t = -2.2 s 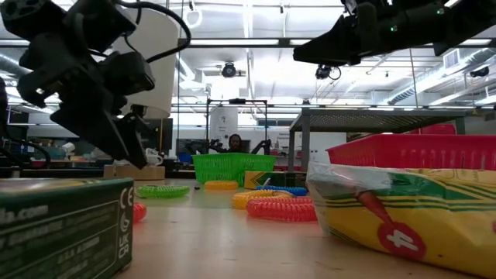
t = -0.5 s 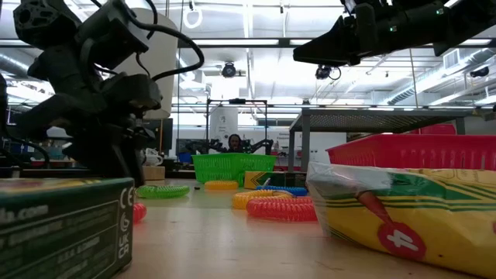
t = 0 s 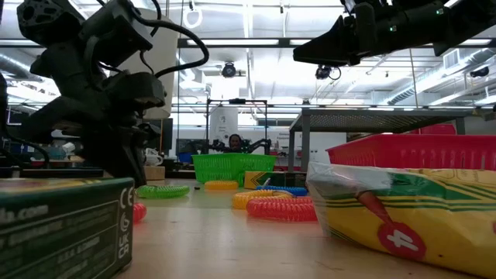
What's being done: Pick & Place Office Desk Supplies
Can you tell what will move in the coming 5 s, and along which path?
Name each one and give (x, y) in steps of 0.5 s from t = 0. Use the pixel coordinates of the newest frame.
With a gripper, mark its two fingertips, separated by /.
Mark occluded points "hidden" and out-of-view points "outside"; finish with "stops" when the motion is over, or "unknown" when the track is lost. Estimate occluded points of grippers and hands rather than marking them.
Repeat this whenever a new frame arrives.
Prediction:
yellow cable: (139, 191) (172, 149) (200, 132) (228, 114) (236, 124) (238, 132) (239, 135) (239, 139) hidden hidden hidden
robot's left gripper: (143, 189)/(142, 189) (187, 135)/(187, 135) (225, 87)/(225, 87) (234, 82)/(234, 82) (237, 103)/(237, 103) (239, 112)/(239, 113) (233, 117)/(236, 118) (231, 124)/(234, 115) (233, 119)/(230, 107) (200, 127)/(188, 117) (146, 158)/(129, 146)
robot's right gripper: (292, 52)/(293, 56) (292, 51)/(293, 56) (293, 51)/(293, 56) (293, 52)/(293, 57) (293, 52)/(293, 57) (293, 54)/(293, 58) (293, 55)/(293, 59) (293, 55)/(293, 59) (293, 56)/(293, 60) (295, 62)/(294, 65) (295, 61)/(294, 65)

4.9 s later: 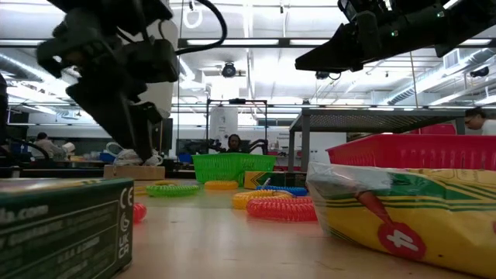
yellow cable: (144, 188) (144, 188) (147, 185) (155, 175) (184, 140) (220, 125) (222, 129) (225, 134) (228, 139) (230, 136) hidden
robot's left gripper: (151, 158)/(134, 147) (142, 184)/(129, 179) (144, 194)/(138, 195) (163, 171)/(163, 172) (202, 121)/(202, 121) (232, 83)/(232, 83) (236, 98)/(236, 98) (227, 126)/(230, 126) (235, 120)/(238, 118) (231, 117)/(234, 114) (223, 155)/(226, 146)

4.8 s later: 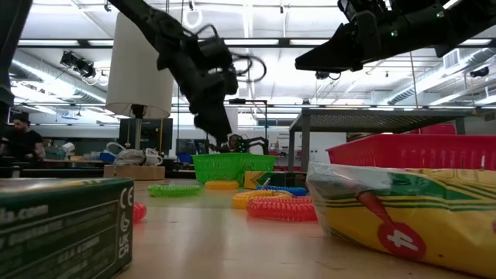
red cable: hidden hidden hidden hidden hidden hidden hidden hidden (153, 145) (181, 127) hidden
robot's left gripper: (226, 142)/(229, 133) (230, 133)/(228, 122) (229, 56)/(217, 41) (150, 119)/(125, 103) (104, 178)/(47, 182) (98, 193)/(45, 202) (67, 198)/(46, 200) (109, 170)/(109, 170) (161, 112)/(161, 112) (203, 88)/(203, 88) (223, 86)/(223, 86)
robot's right gripper: (294, 61)/(294, 65) (295, 63)/(294, 66) (297, 70)/(296, 72) stops

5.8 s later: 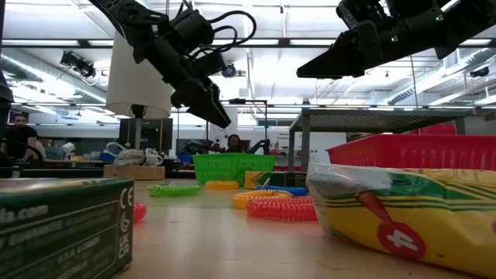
robot's left gripper: (230, 123)/(227, 126) (189, 129)/(174, 121) (131, 111)/(97, 90) (43, 89)/outside outside outside outside outside outside outside outside

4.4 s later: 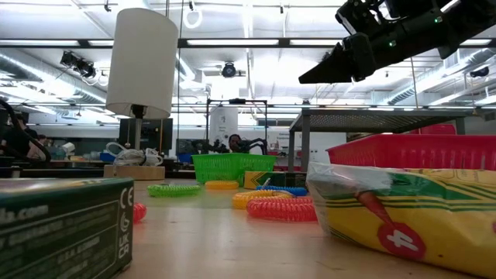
red cable: hidden hidden hidden hidden hidden hidden hidden hidden (36, 126) (174, 115) (331, 88)
robot's left gripper: outside outside outside outside outside outside outside outside (67, 101)/(67, 101) (192, 74)/(192, 74) (318, 27)/(318, 27)

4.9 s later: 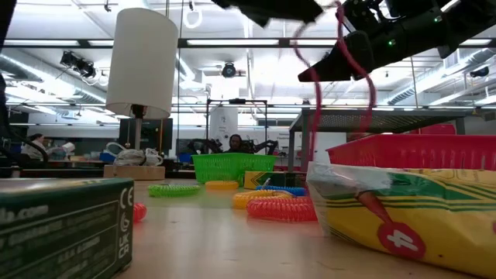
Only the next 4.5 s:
red cable: (335, 87) (318, 92) (250, 124) (243, 133) (239, 134) (246, 124) (261, 116) (255, 110) (250, 112) (249, 119)
robot's left gripper: (313, 16)/(313, 16) (311, 35)/(311, 35) (265, 80)/(265, 80) (247, 105)/(247, 105) (244, 111)/(244, 111) (250, 85)/(250, 85) (252, 71)/(252, 71) (258, 54)/(258, 54) (257, 66)/(257, 66) (259, 70)/(259, 70)
robot's right gripper: (297, 77)/(299, 78) (298, 43)/(300, 45) outside (354, 6)/(342, 16) (350, 7)/(340, 17) (349, 7)/(339, 17) (348, 8)/(339, 17) (347, 6)/(338, 15) stops

